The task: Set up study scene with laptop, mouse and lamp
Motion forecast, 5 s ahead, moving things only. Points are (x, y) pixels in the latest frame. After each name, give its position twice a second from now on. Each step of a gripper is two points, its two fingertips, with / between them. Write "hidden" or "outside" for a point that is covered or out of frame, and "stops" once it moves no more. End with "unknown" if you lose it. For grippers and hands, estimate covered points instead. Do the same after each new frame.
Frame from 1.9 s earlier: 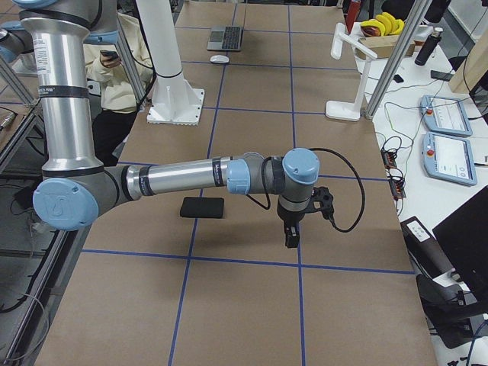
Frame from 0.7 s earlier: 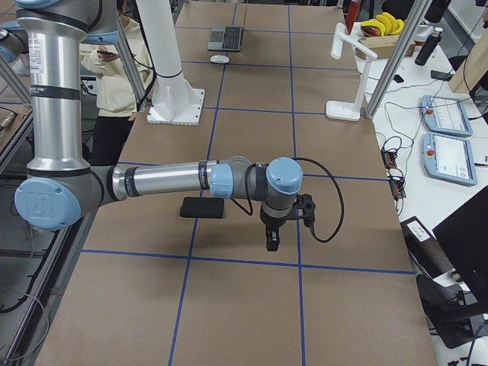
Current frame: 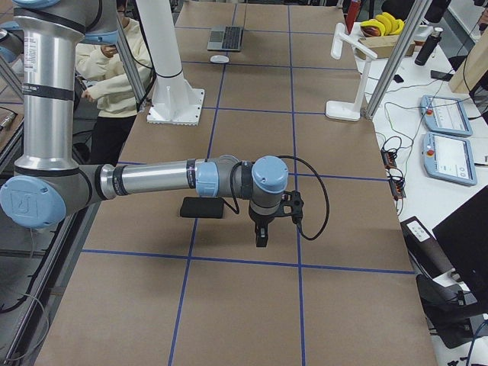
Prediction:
grey laptop: (226, 38) (226, 38) (226, 38) (227, 38) (233, 36) (241, 36) (258, 40) (273, 46) (283, 61) (291, 75) (299, 88)
robot's left gripper: outside (242, 0)/(254, 2) (242, 8)/(254, 11) (245, 15)/(253, 16) (248, 17)/(250, 17) (252, 17)/(253, 17) (270, 16)/(271, 16) (287, 15)/(288, 16) (297, 28)/(298, 28) (310, 44)/(312, 44) (315, 57)/(316, 57)
robot's right gripper: (258, 216)/(260, 242) (259, 213)/(260, 239) (259, 212)/(261, 239) (259, 211)/(261, 237) (259, 211)/(261, 237) (259, 210)/(261, 236) (257, 212)/(259, 238) (255, 216)/(256, 242) (252, 217)/(252, 244) (251, 218)/(250, 244) (250, 221)/(249, 247)

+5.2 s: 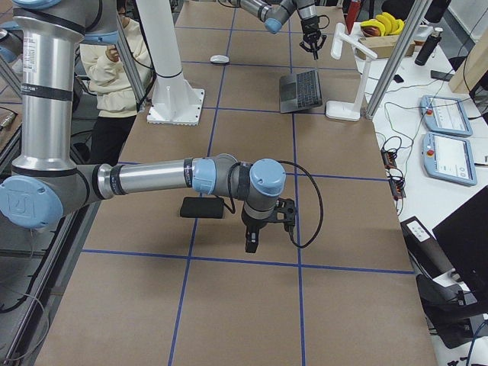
robot's left gripper: (316, 61)/(317, 61) (319, 72)/(320, 72) (315, 75)/(317, 74) (305, 66)/(319, 61) (301, 43)/(316, 38) (301, 30)/(310, 31) (293, 20)/(294, 25) (287, 18)/(285, 24) (283, 17)/(279, 23) stops
robot's right gripper: (250, 222)/(249, 248) (248, 224)/(247, 250) (248, 226)/(247, 253) (249, 226)/(247, 252) (249, 228)/(247, 254) (255, 228)/(248, 253) (250, 222)/(242, 247) (234, 210)/(226, 233) (215, 211)/(208, 232) (211, 204)/(206, 225) (212, 198)/(207, 219)

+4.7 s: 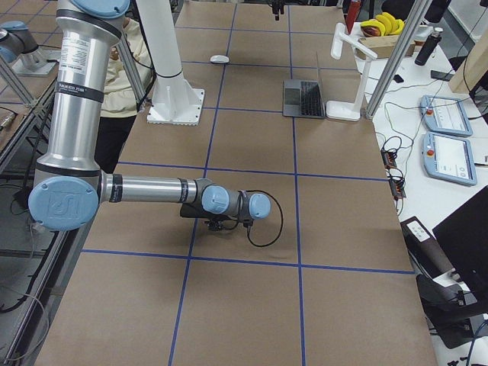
black mouse pad: (202, 207) (202, 206) (202, 205) (203, 201) (224, 186) (252, 167) (269, 150) (276, 134) (283, 119) (286, 110) (285, 115)
robot's left gripper: (282, 16)/(278, 22) (283, 15)/(278, 21) (283, 14)/(279, 20) (283, 13)/(279, 19) (284, 10)/(279, 15) (284, 9)/(279, 13) (284, 7)/(279, 11) (284, 5)/(279, 8) stops
robot's right gripper: (212, 201)/(207, 222) (211, 198)/(207, 218) (208, 205)/(207, 211) (208, 206)/(208, 207) (222, 188)/(222, 189) (255, 158)/(255, 159) (276, 136)/(276, 137) (281, 117)/(281, 118) (283, 105)/(283, 105) (285, 98)/(285, 98) (285, 97)/(285, 101)

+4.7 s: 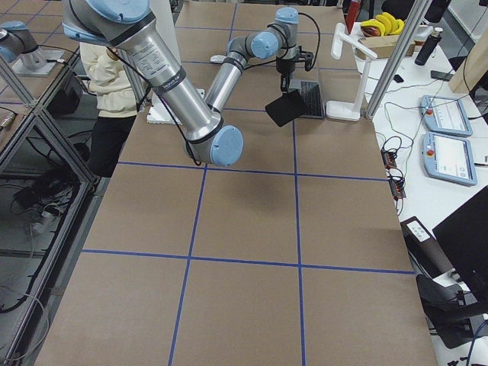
black mouse pad: (287, 108) (283, 122) (281, 136) stops
robot's left gripper: (283, 3)/(278, 7) (282, 3)/(277, 7) (281, 4)/(278, 8) (275, 15)/(275, 18) (263, 26)/(264, 31) (246, 38)/(248, 44) (236, 47)/(236, 55) (226, 53)/(224, 61) (221, 55)/(219, 63) stops
robot's right gripper: (285, 98)/(285, 98) (286, 95)/(284, 103) (283, 104)/(282, 116) (272, 138)/(272, 150) (265, 163)/(268, 178) (263, 181)/(268, 198) stops

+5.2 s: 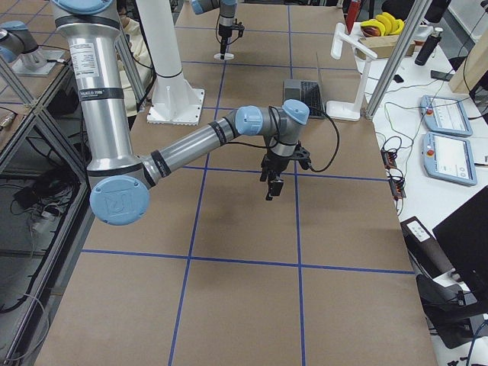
white computer mouse: (223, 56) (239, 64) (254, 72) (262, 87) (269, 101) (273, 112) (277, 120) (279, 122) stops
robot's left gripper: (225, 57)/(224, 61) (239, 64)/(238, 67) (254, 73)/(254, 77) (265, 83)/(265, 87) (268, 102)/(268, 108) (272, 116)/(273, 123) (276, 118)/(276, 125) (274, 111)/(274, 121) (267, 79)/(265, 89) (275, 52)/(272, 62) (282, 25)/(279, 35)
robot's right gripper: (262, 183)/(268, 201) (263, 199)/(269, 218) (270, 221)/(276, 243) (270, 234)/(277, 258) (270, 232)/(276, 256) (278, 226)/(283, 250) (279, 229)/(284, 253) (283, 229)/(288, 253) (284, 230)/(289, 254) (284, 233)/(287, 257) (285, 235)/(288, 259)

